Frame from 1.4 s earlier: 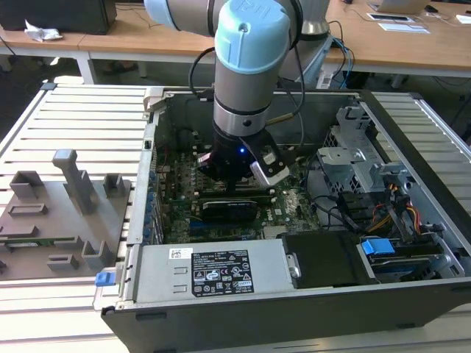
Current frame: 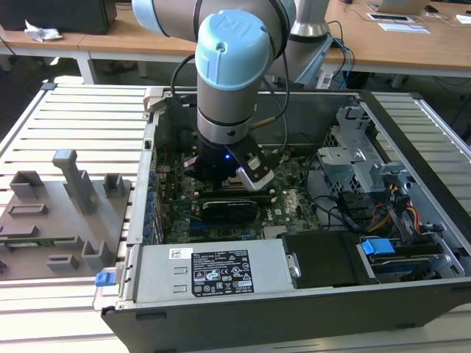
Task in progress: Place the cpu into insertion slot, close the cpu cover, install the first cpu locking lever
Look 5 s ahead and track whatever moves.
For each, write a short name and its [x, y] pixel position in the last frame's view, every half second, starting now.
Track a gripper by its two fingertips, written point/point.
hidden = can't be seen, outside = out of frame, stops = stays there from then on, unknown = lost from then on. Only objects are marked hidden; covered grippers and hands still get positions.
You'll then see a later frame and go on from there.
gripper: [217, 187]/[217, 187] [216, 188]/[216, 188] [216, 189]/[216, 189] [216, 187]/[216, 187] [222, 188]/[222, 188] [228, 189]/[228, 189] [234, 189]/[234, 189] [235, 185]/[235, 185] [236, 179]/[236, 179] [238, 173]/[237, 173] [239, 160]/[239, 160]

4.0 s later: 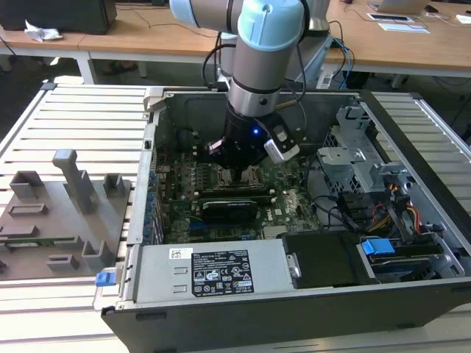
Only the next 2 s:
gripper: [236, 179]/[236, 179] [238, 173]/[237, 173] [239, 160]/[239, 160] [241, 147]/[240, 147] [241, 138]/[241, 138]

